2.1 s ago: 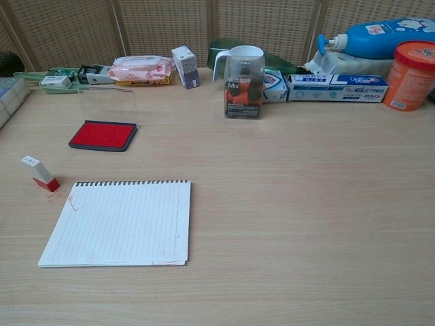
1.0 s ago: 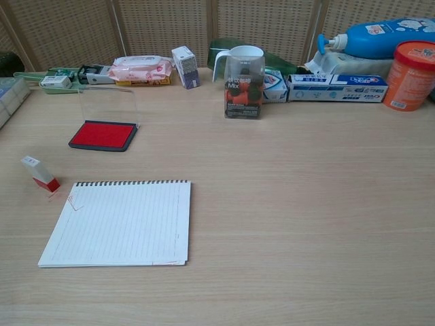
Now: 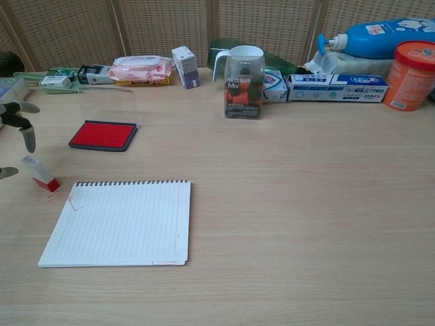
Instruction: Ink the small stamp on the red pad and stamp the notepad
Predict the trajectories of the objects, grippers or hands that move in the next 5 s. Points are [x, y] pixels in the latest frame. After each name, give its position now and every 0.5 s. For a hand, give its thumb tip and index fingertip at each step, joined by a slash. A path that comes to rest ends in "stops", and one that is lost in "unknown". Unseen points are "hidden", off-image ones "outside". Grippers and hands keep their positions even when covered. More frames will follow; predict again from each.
small white and red stamp: [41, 174] [41, 174] [43, 173] [42, 172] [42, 156] [48, 127] [63, 123] [77, 126] [80, 129] [81, 120] [60, 116]
left robot hand: [17, 170]/[31, 151] [26, 173]/[43, 154] [31, 166]/[47, 156] [30, 164]/[40, 158] [27, 148]/[38, 143] [33, 119]/[43, 115] [50, 116]/[59, 111] [67, 122]/[75, 116] [71, 124]/[80, 119] [69, 115]/[78, 109] [43, 106]/[55, 102]

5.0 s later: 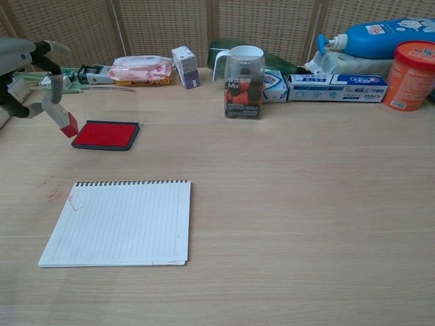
small white and red stamp: [60, 116] [56, 164] [46, 207] [32, 236] [42, 240] [44, 242] [42, 242] [39, 236] [21, 202] hidden hidden
left robot hand: [43, 106]/[55, 102] [39, 154]/[54, 151] [30, 195]/[43, 195] [16, 225]/[29, 226] [27, 228]/[41, 232] [30, 232]/[45, 237] [26, 237]/[46, 240] [23, 233]/[44, 234] [8, 198]/[24, 199] outside outside

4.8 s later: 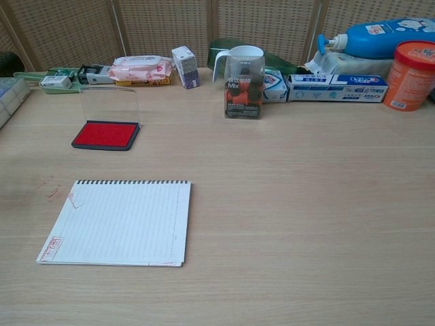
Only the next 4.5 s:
small white and red stamp: hidden hidden hidden [2, 186] [5, 185] [6, 184] [8, 184] stops
left robot hand: outside outside outside [0, 180]/[1, 177] [0, 179]/[3, 176] [0, 179]/[4, 175] [0, 182]/[5, 174] [0, 185]/[10, 169] [0, 179]/[5, 162] outside

